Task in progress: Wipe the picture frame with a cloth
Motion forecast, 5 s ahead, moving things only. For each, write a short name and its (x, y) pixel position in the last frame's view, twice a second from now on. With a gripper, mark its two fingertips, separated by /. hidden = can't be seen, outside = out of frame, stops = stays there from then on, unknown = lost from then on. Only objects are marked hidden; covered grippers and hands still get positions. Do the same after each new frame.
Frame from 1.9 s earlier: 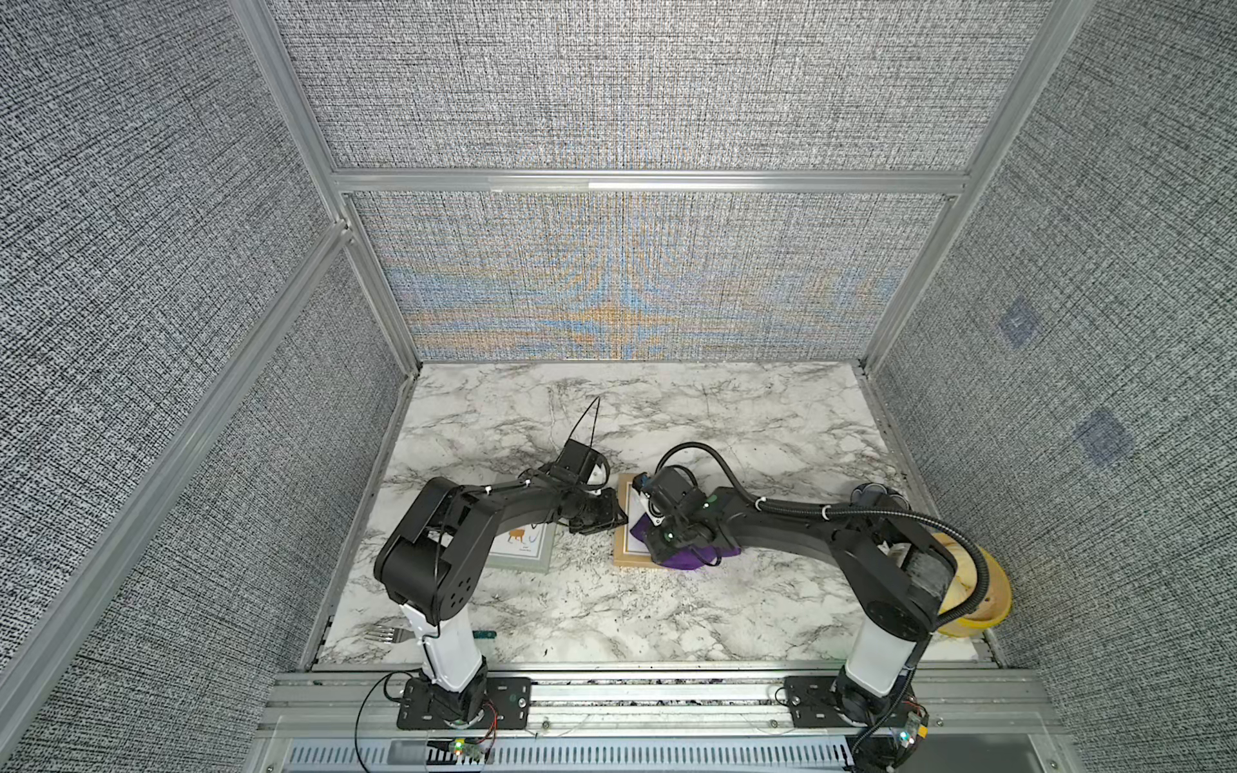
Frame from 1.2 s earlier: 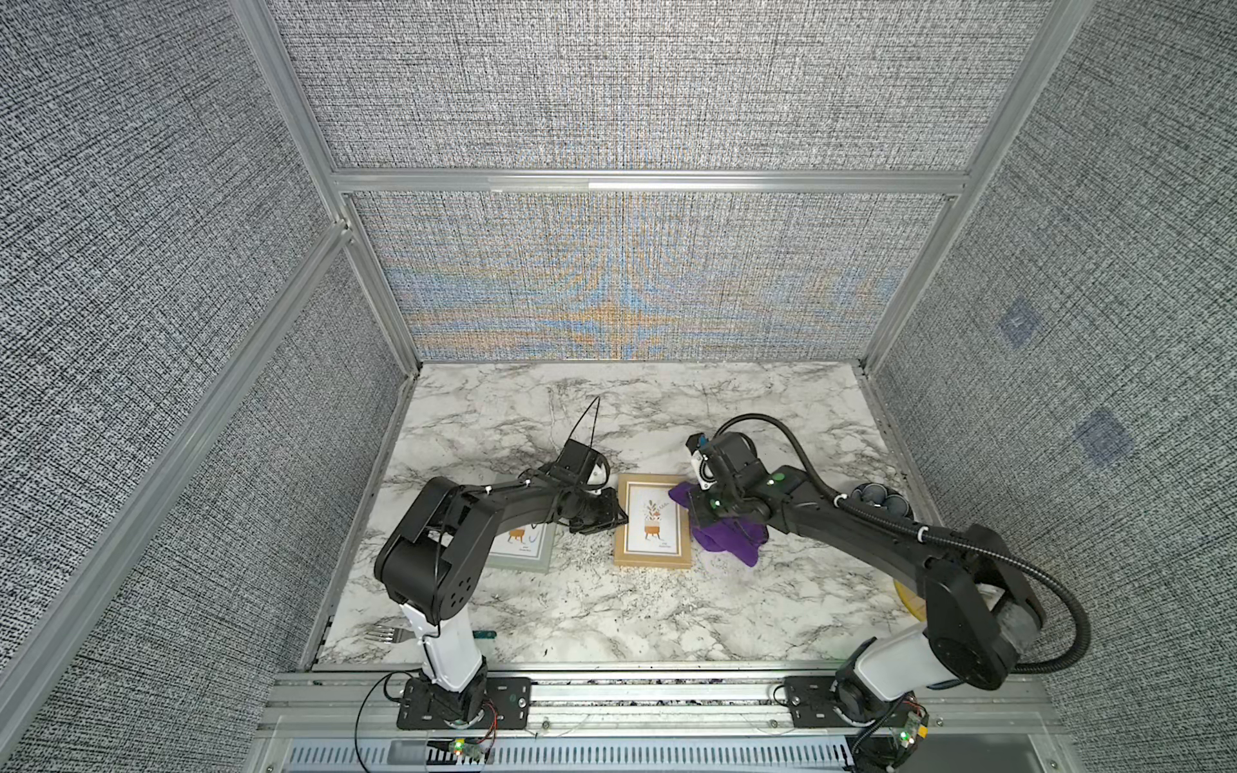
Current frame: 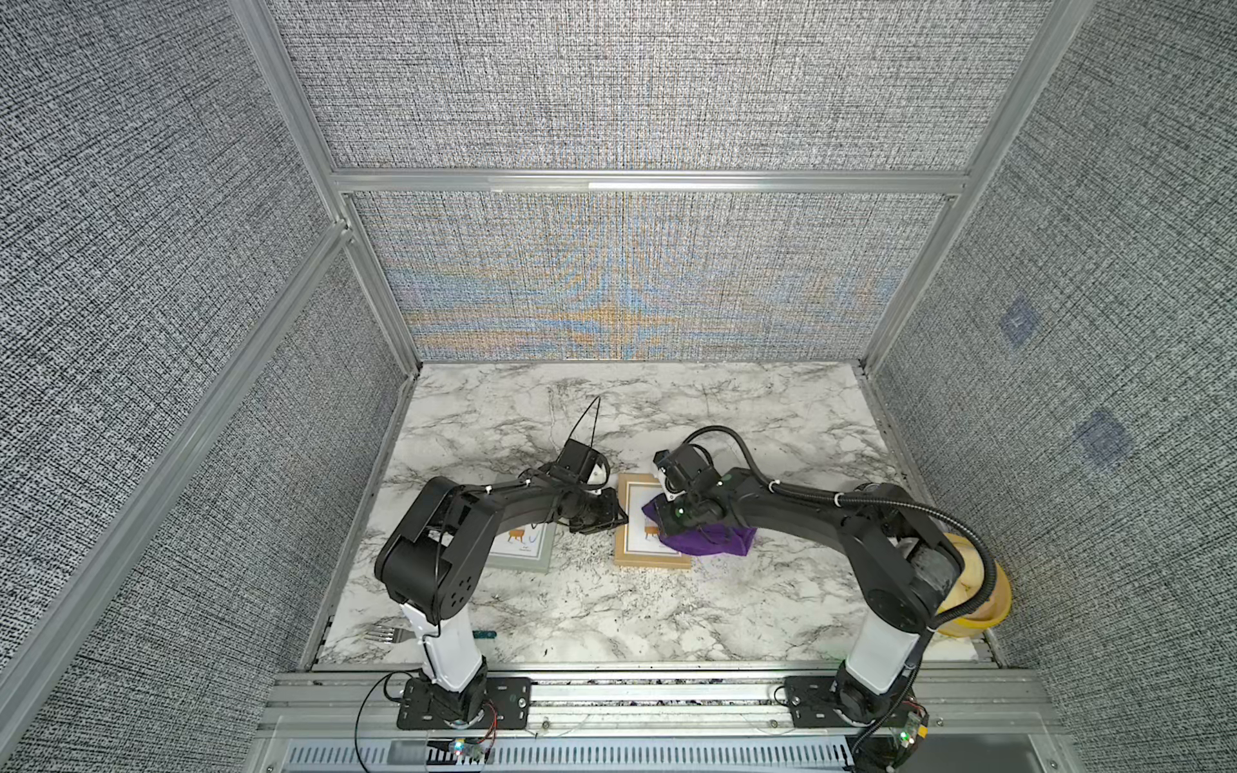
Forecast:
purple cloth: (702, 528) (680, 526) (680, 537) (693, 534) (706, 530) (722, 517) (741, 521) (740, 519) (736, 512) stops
robot's left gripper: (614, 530)/(623, 528) (614, 531)/(623, 528) (614, 530)/(623, 528) (616, 529)/(624, 527) (616, 529)/(625, 527) (618, 528)/(626, 525) (610, 515)/(621, 512) (592, 518)/(618, 511) (633, 507)/(658, 501) (719, 502)/(734, 500) (737, 483)/(754, 482)
robot's right gripper: (660, 519)/(661, 519) (642, 525)/(644, 525) (650, 542)/(651, 541) (658, 511)/(659, 510) (670, 539)/(671, 539) (678, 475)/(679, 475) (753, 498)/(754, 498) (733, 520)/(768, 524) (723, 505)/(761, 517) (739, 480)/(772, 501) (762, 459)/(792, 482)

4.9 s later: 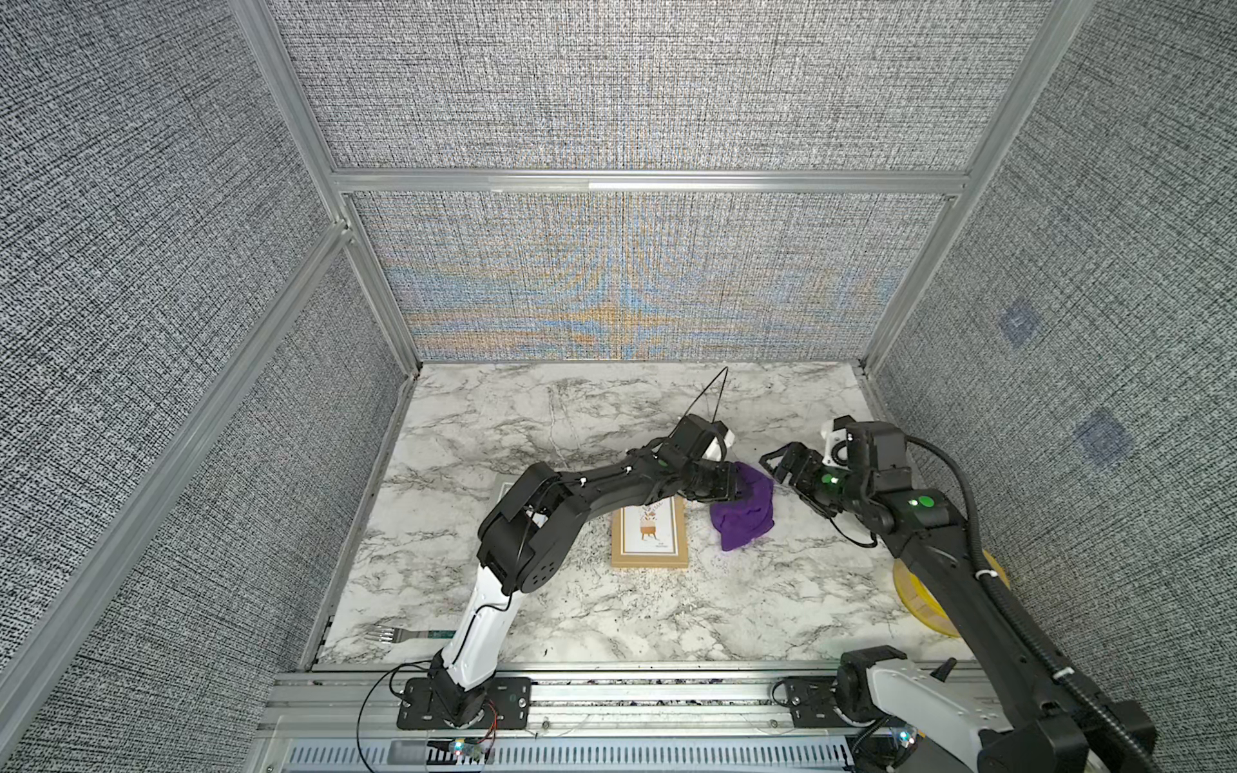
wooden picture frame: (649, 520) (649, 520) (649, 520) (650, 519) (655, 509) (665, 483) (672, 459) stops
robot's left gripper: (741, 491)/(753, 490) (630, 475)/(667, 470) (584, 530)/(619, 516) (607, 526)/(630, 516) (617, 512)/(637, 503) (630, 483)/(649, 476) (643, 451)/(661, 443) (621, 439)/(651, 428) (510, 471)/(552, 454) (464, 531)/(502, 502) (482, 535)/(516, 507)
robot's right gripper: (762, 459)/(791, 483) (719, 477)/(750, 493) (664, 507)/(697, 516) (660, 512)/(687, 518) (659, 504)/(682, 510) (670, 467)/(691, 475) (681, 444)/(701, 453) (687, 409)/(717, 421) (635, 462)/(667, 468) (564, 500)/(595, 503) (551, 508)/(580, 512)

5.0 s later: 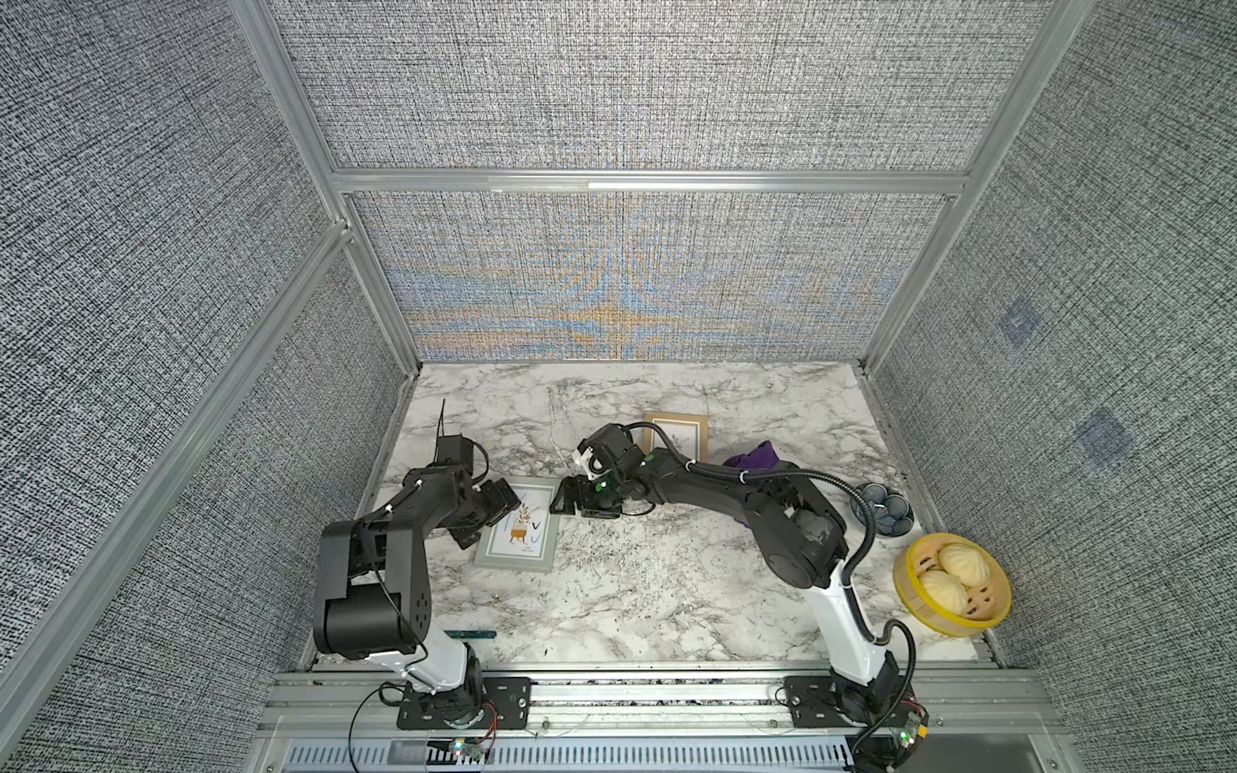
grey-green picture frame: (520, 524) (541, 526) (557, 524) (598, 532) (642, 547) stops
purple cloth: (752, 489) (752, 489) (752, 489) (752, 489) (752, 489) (752, 489) (752, 489) (759, 492) (777, 491) (776, 535) (771, 552)
robot's left gripper: (483, 535)/(517, 507) (505, 538)/(537, 512) (521, 542)/(551, 519) (564, 543)/(593, 524) (606, 550)/(634, 533) (603, 568)/(633, 549) (573, 517)/(617, 505) stops
robot's right gripper: (551, 509)/(580, 512) (552, 510)/(578, 513) (561, 516)/(586, 518) (608, 544)/(633, 547) (651, 566)/(677, 571) (668, 540)/(696, 544) (717, 490)/(747, 493) (732, 493)/(751, 498) (796, 472)/(797, 472) (792, 527)/(792, 528) (760, 507)/(807, 513)

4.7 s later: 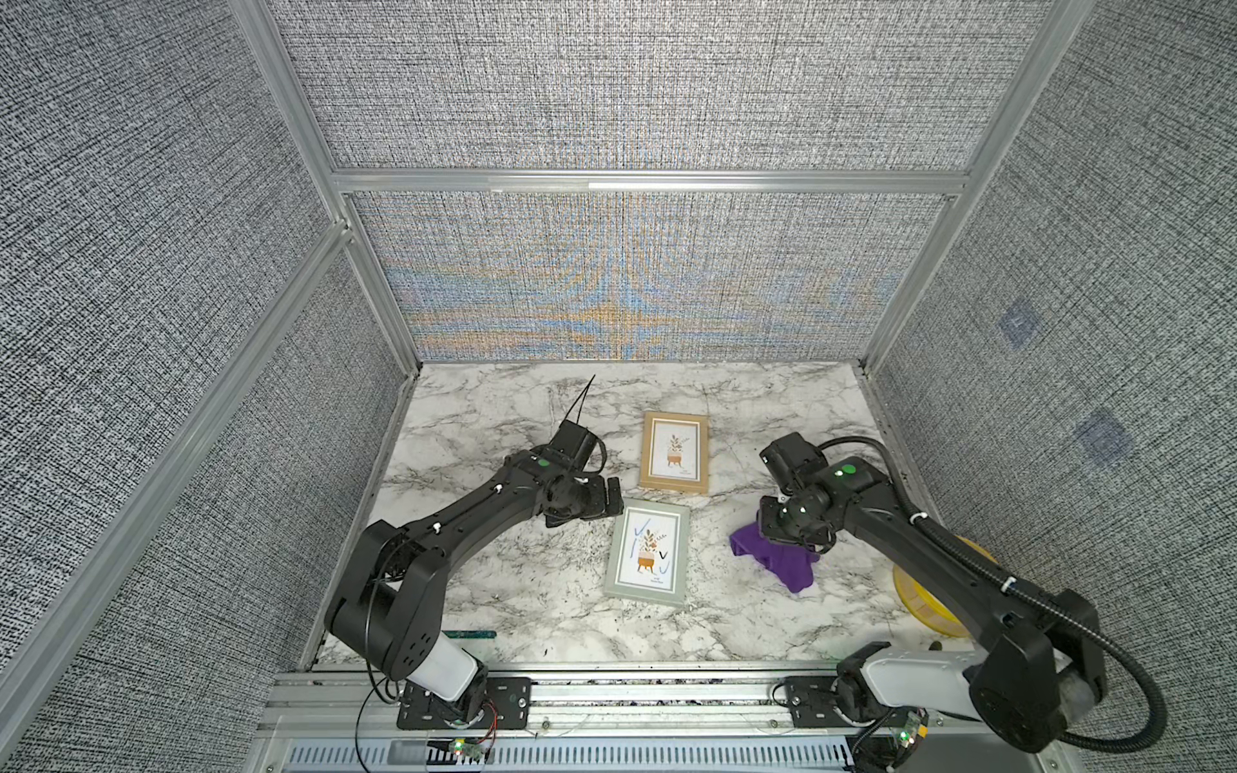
purple cloth: (775, 553) (770, 551) (764, 550) (754, 556) (739, 564) (732, 559) (721, 554) (719, 562) (715, 545) (710, 544) (710, 561)
robot's left gripper: (575, 514)/(621, 505) (574, 519)/(619, 510) (575, 526)/(620, 516) (589, 542)/(616, 535) (607, 542)/(623, 537) stops
robot's right gripper: (768, 533)/(782, 535) (755, 509)/(802, 514) (762, 518)/(764, 518) (723, 551)/(724, 551) (690, 565)/(691, 565) (682, 562)/(683, 562) (669, 535)/(670, 535) (682, 570)/(683, 570) (672, 539)/(673, 539) (670, 517)/(670, 517) (668, 570)/(669, 570)

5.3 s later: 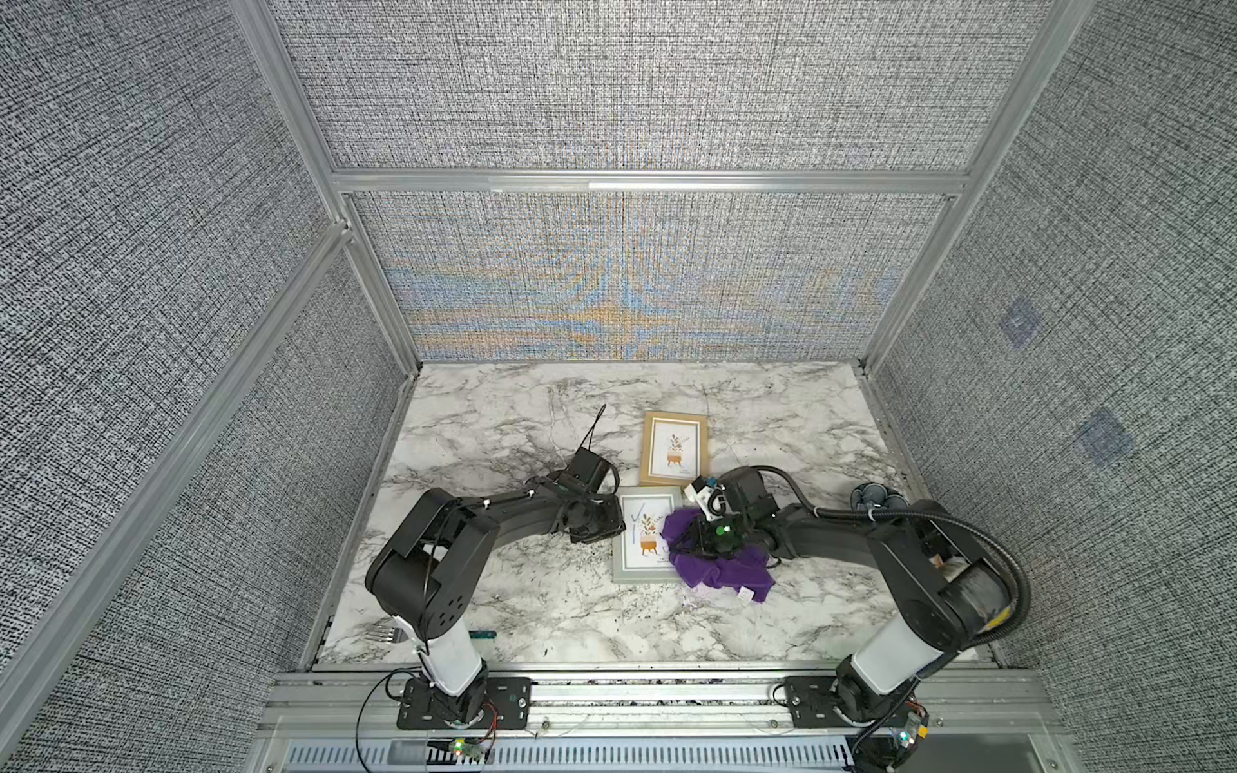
purple cloth: (717, 553) (713, 514) (715, 566) (717, 529) (717, 544) (715, 552) (700, 540) (679, 523) stops
robot's right gripper: (673, 547)/(674, 547) (669, 496)/(670, 496) (678, 566)/(678, 567) (670, 510)/(671, 511) (670, 520)/(670, 520) (676, 567)/(676, 567) (659, 500)/(660, 500) (617, 495)/(618, 495) (622, 498)/(623, 498) (637, 502)/(638, 502) (632, 501)/(633, 501)

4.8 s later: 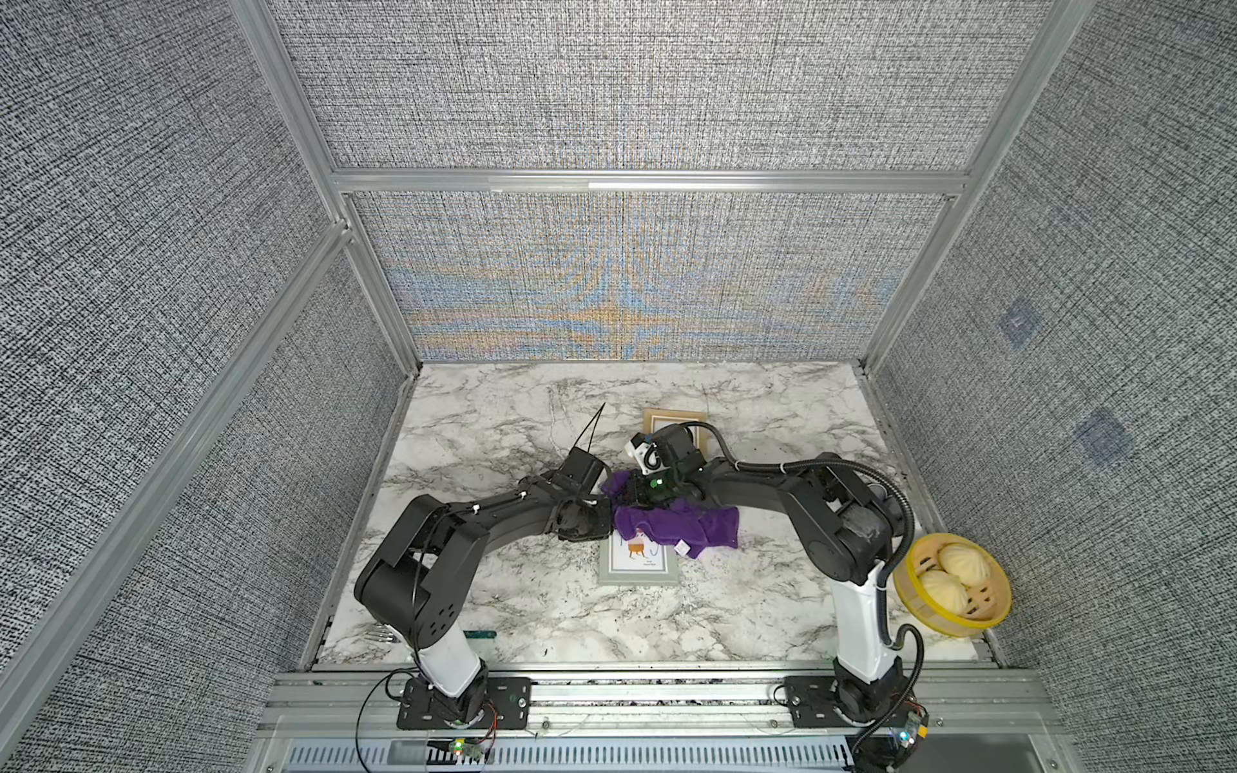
purple cloth: (671, 516) (674, 518) (686, 522) (699, 524) (681, 519) (716, 534) (722, 557) (687, 570) (693, 579) (704, 584) (693, 586)
robot's right gripper: (612, 499)/(613, 499) (662, 505)/(662, 505) (611, 489)/(611, 489) (669, 500)/(670, 500) (610, 493)/(611, 493) (679, 510)/(680, 510) (682, 539)/(683, 539) (620, 565)/(621, 565) (626, 570)/(626, 570) (644, 570)/(645, 570) (652, 565)/(653, 565)

